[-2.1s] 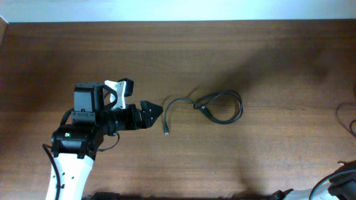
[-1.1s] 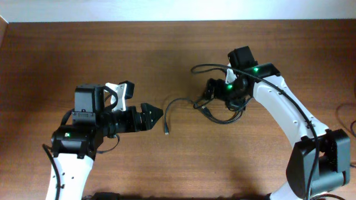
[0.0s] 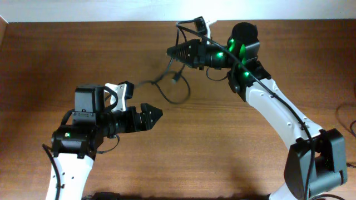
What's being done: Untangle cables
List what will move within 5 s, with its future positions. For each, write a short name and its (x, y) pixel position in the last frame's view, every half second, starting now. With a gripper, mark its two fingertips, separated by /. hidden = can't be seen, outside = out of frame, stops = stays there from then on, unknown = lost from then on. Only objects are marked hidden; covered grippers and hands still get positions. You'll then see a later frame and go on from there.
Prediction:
black USB cable: (170, 78) (177, 98) (180, 106) (269, 66) (294, 66) hidden hidden hidden hidden hidden hidden
robot's left gripper: (141, 116)/(162, 113) (138, 115)/(160, 112) (145, 113)/(145, 113) (135, 116)/(149, 113) (135, 111)/(151, 108) (139, 112)/(154, 107) (147, 98)/(161, 95) (110, 84)/(136, 83) (91, 112)/(124, 108) (92, 118)/(125, 114) (92, 118)/(125, 114)
robot's right gripper: (168, 52)/(168, 52) (166, 75)/(166, 75) (171, 79)/(171, 79) (283, 27)/(283, 27) (320, 40)/(320, 40) outside outside (269, 78)/(300, 84) (256, 110)/(289, 108) (238, 113)/(265, 114) (231, 112)/(255, 112)

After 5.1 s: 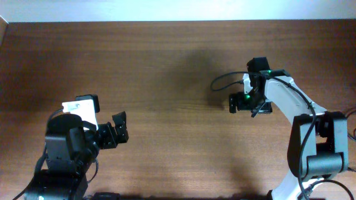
robot's left gripper: (92, 118)/(125, 114) (85, 85)/(117, 80) (55, 120)/(87, 109) (77, 110)/(102, 103) (72, 119)/(96, 111) (77, 131)/(99, 117) (84, 125)/(114, 119) (94, 121)/(125, 121) stops
robot's right gripper: (231, 111)/(255, 111) (231, 110)/(255, 111) (231, 110)/(255, 111) (231, 110)/(255, 111) (231, 110)/(255, 111) (231, 110)/(255, 111) (231, 110)/(255, 111) (231, 110)/(255, 111) (230, 110)/(255, 111) (234, 93)/(267, 85) (276, 96)/(311, 100)

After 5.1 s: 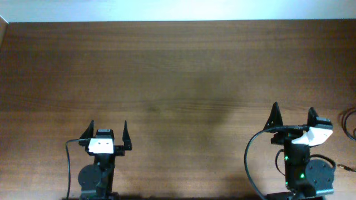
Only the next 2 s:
robot's right gripper: (276, 104)/(309, 109) (274, 112)/(305, 117) (266, 117)/(298, 119) (259, 121)/(290, 121) (259, 121)/(290, 121)

